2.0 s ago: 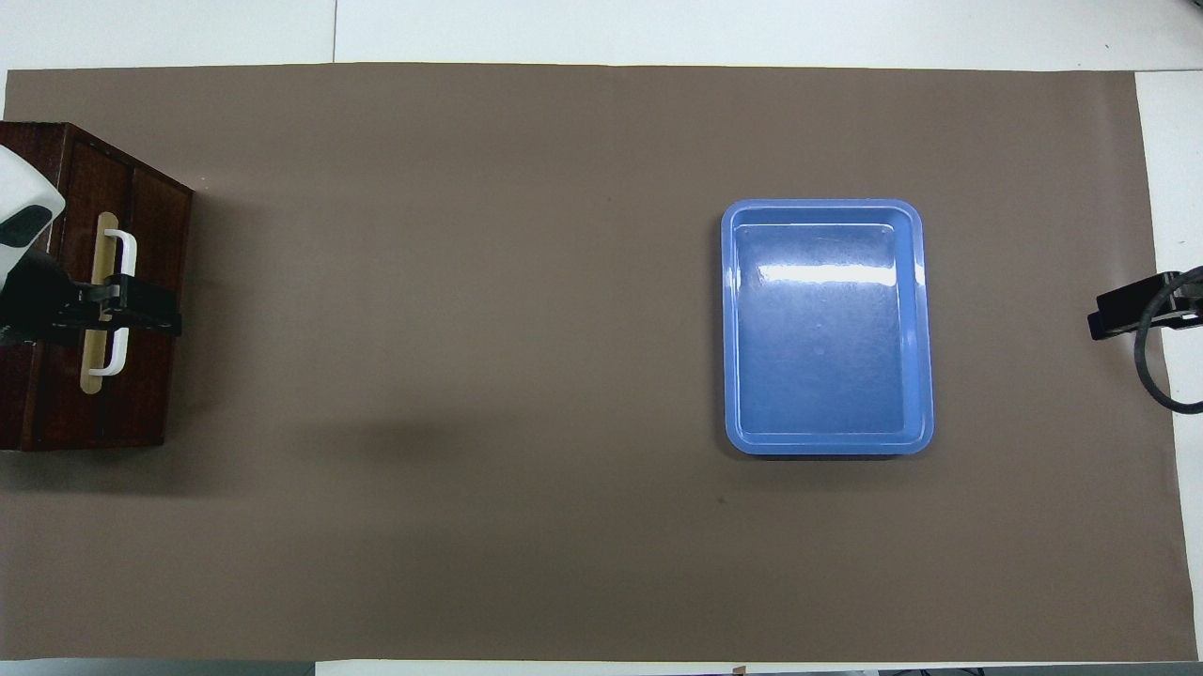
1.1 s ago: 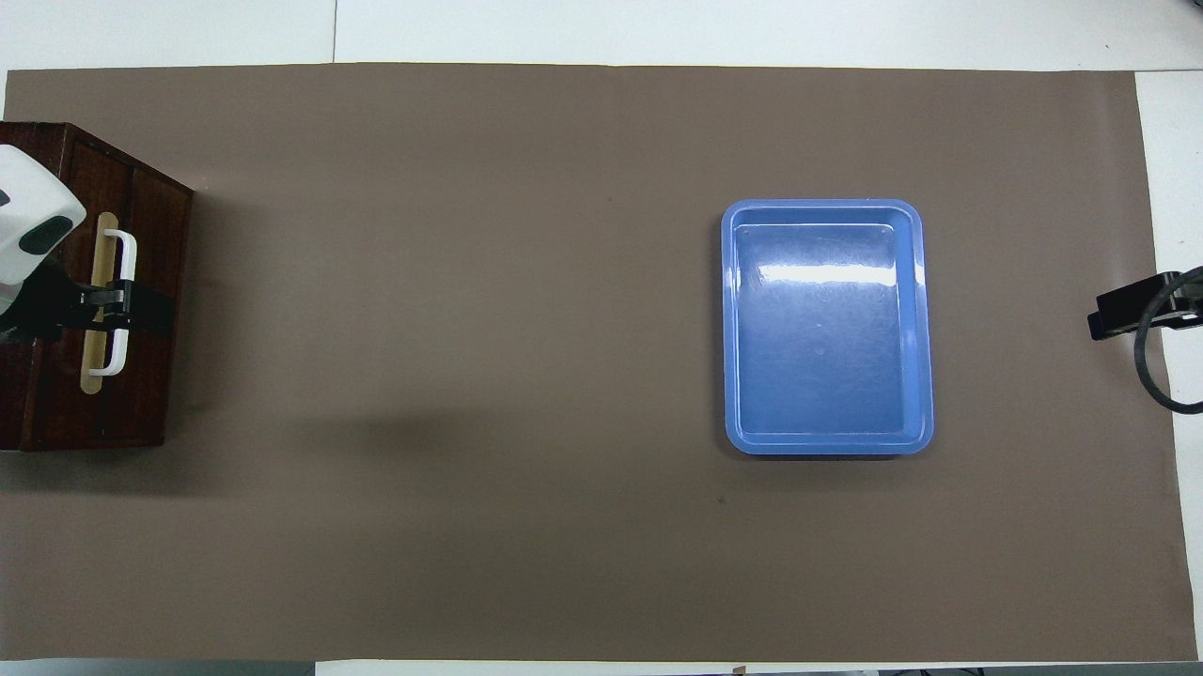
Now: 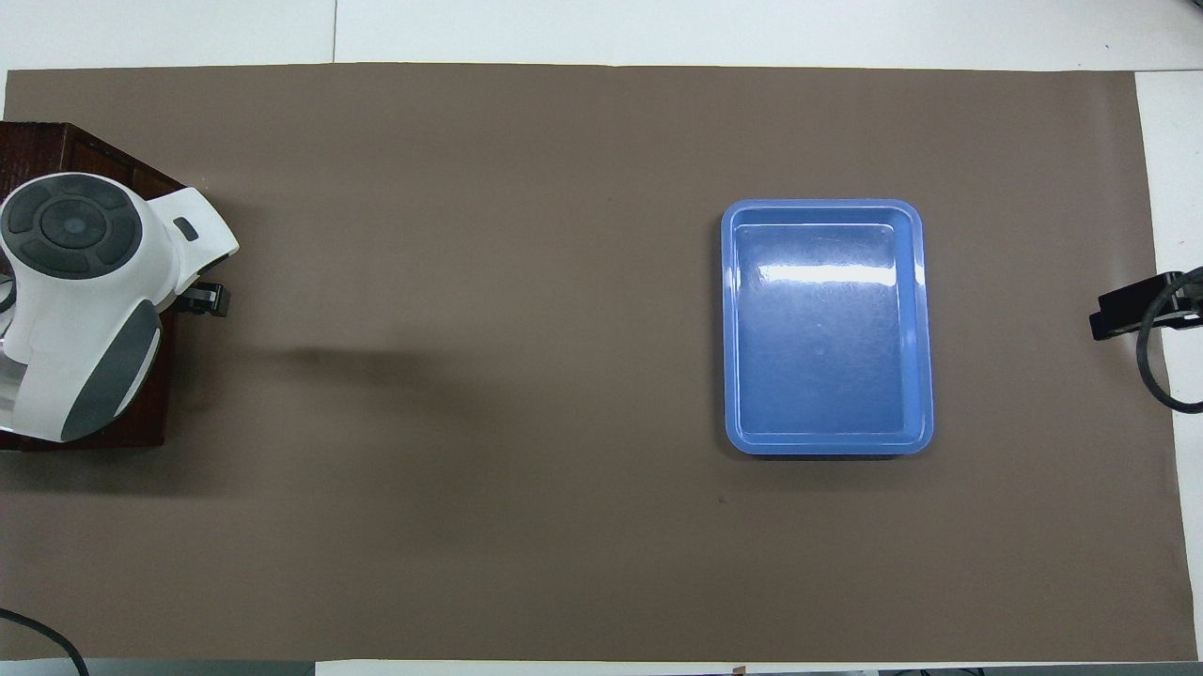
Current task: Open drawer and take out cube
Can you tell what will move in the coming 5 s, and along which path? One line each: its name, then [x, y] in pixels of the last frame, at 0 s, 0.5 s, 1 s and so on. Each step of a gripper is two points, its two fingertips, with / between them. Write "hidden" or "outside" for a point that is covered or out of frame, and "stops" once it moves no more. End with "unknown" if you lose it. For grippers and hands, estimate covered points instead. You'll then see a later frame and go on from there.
wooden drawer with white handle: [53, 295] [53, 295] [53, 295] [53, 295] [53, 295] [60, 295] [89, 295] [120, 295] [127, 295] [136, 295] [139, 295]
yellow cube: hidden hidden hidden hidden hidden hidden [103, 299] [135, 299] [144, 299] [153, 299] [156, 299]
robot's left gripper: [196, 301]/[102, 285] [201, 297]/[112, 280] [197, 304]/[109, 290] [199, 301]/[112, 289] [203, 300]/[117, 288] [227, 300]/[142, 287] [270, 310]/[188, 293] [297, 316]/[217, 297] [302, 316]/[222, 297] [313, 317]/[234, 297] [327, 319]/[248, 298]

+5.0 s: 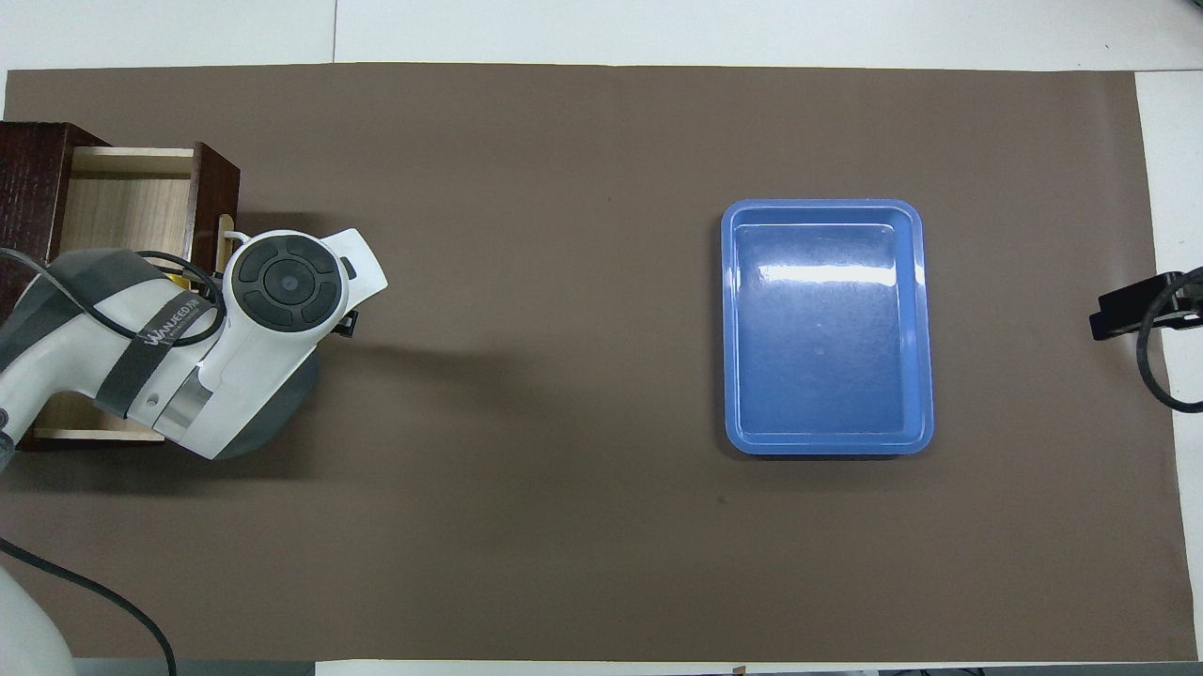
yellow cube: [156, 299] hidden [156, 299] [156, 299] [156, 299] [156, 299] [156, 299] [156, 299] [156, 299] [154, 300] [156, 264]
robot's left gripper: [329, 320]/[251, 299] [321, 293]/[232, 281] [132, 211]/[44, 262] [33, 208]/outside [74, 247]/[59, 331] [95, 246]/[88, 327] [126, 259]/[119, 337] [139, 265]/[131, 342] [146, 275]/[140, 337] [145, 279]/[141, 323] [87, 226]/[83, 276]
robot's right gripper: outside/[1102, 325] outside/[1102, 325] outside/[1102, 325] outside/[1102, 325] outside/[1102, 325] outside/[1102, 325] outside/[1102, 325] outside/[1102, 325] outside/[1101, 326] [1190, 326]/[1084, 324] [1018, 375]/[928, 329]

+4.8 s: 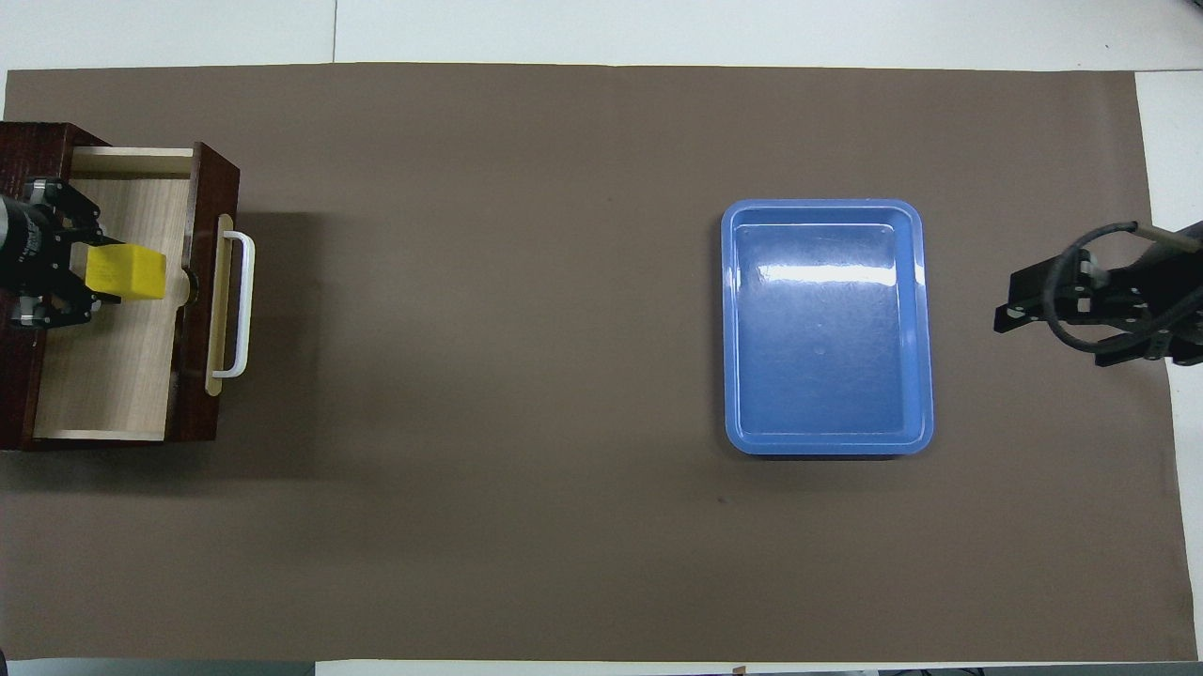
yellow cube: [126, 272] [213, 250] [302, 260] [392, 285] [428, 299] [438, 306] [442, 308] stops
robot's left gripper: [108, 246]/[105, 294] [169, 213]/[166, 265] [323, 243]/[328, 295] [402, 272]/[408, 323] [409, 278]/[415, 329] [413, 282]/[418, 332] [417, 284]/[422, 334] stops
robot's right gripper: [1096, 351]/[1001, 320] [901, 407]/[830, 337] [703, 391]/[665, 307] [591, 371]/[571, 288] [531, 359]/[518, 276] [480, 341]/[475, 256] [464, 356]/[457, 272] [447, 373]/[440, 287] [464, 375]/[459, 291] stops

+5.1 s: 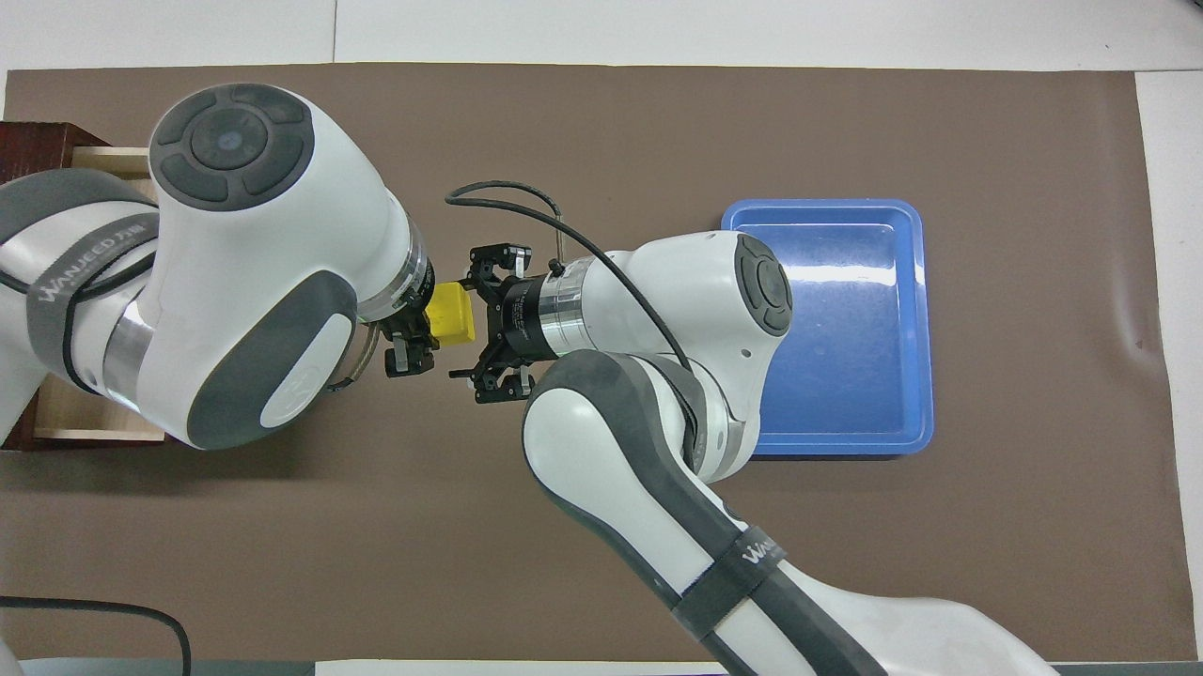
wooden drawer with white handle: [139, 295] [139, 295] [139, 295] [139, 295] [139, 295] [139, 295] [139, 295] [139, 295] [102, 295] [58, 295] [53, 295]
yellow cube: [447, 314] [451, 317] [451, 315] [449, 315] [480, 285] [575, 224] [719, 201] [787, 221] [788, 254] [778, 289] [774, 290]
robot's left gripper: [422, 291]/[426, 341] [424, 294]/[428, 344] [424, 293]/[428, 343] [424, 284]/[429, 342] [420, 261]/[428, 348] [406, 264]/[410, 349] [304, 249]/[293, 328] [212, 263]/[192, 340] [159, 256]/[140, 334] [82, 246]/[68, 325] [73, 247]/[57, 327]
robot's right gripper: [457, 367]/[454, 290] [455, 347]/[454, 295] [454, 346]/[453, 295] [453, 345]/[451, 293] [450, 344]/[448, 291] [601, 248]/[605, 198] [716, 232]/[721, 187] [803, 261]/[801, 219] [787, 303]/[782, 264] [777, 311]/[773, 273] [774, 313]/[770, 272]

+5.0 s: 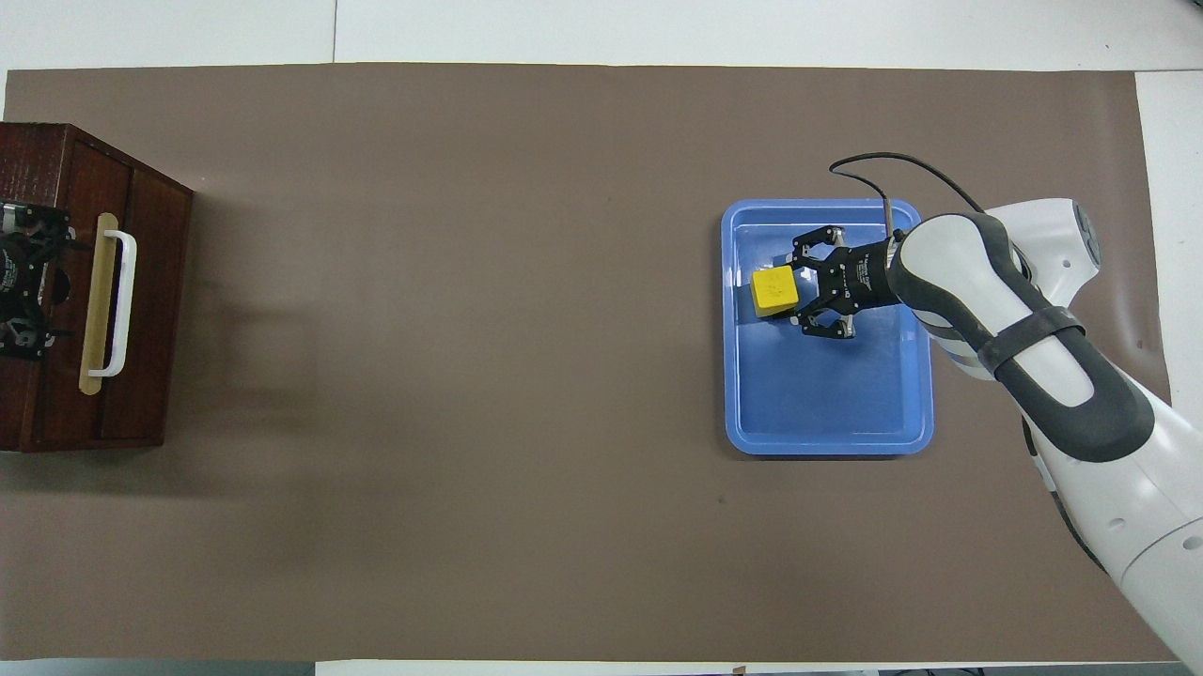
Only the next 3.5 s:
robot's left gripper: [73, 247]/[57, 327] [60, 241]/[38, 323] [68, 252]/outside [109, 287]/[16, 326] [166, 294]/[71, 321] [131, 305]/[26, 321] [143, 303]/[39, 315] [151, 310]/[48, 315]
robot's right gripper: [774, 312]/[770, 273] [775, 316]/[770, 269] [780, 310]/[775, 244] [831, 303]/[812, 230] [1019, 310]/[948, 254] [1166, 297]/[1063, 307] [1192, 321]/[1089, 336] outside/[1107, 338]

